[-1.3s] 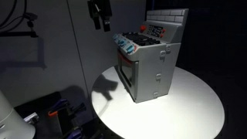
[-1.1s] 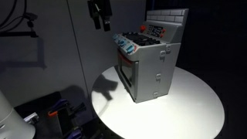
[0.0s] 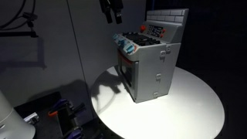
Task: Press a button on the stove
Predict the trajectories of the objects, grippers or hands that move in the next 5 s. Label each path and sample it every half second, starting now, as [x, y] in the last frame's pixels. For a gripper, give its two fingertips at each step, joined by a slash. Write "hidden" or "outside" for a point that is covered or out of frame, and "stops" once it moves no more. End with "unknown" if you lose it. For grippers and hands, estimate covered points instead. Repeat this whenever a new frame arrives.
gripper: [119, 24]/[111, 24] [133, 24]/[125, 24] [146, 24]/[138, 25] [153, 26]/[145, 26] [154, 25]/[145, 26] [153, 28]/[145, 28] [156, 34]/[150, 33] [162, 33]/[156, 31] [165, 31]/[159, 29] [167, 32]/[161, 30] [168, 32]/[162, 30]

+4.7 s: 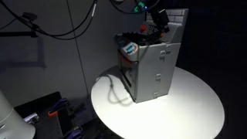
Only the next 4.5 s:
gripper: [167, 32]/[161, 30] [168, 32]/[162, 30] [168, 32]/[162, 30] [168, 32]/[162, 30] [170, 33]/[164, 31] [170, 33]/[164, 30] [168, 31]/[162, 29] [158, 30]/[152, 29] [146, 27]/[140, 26] [134, 20]/[128, 21]

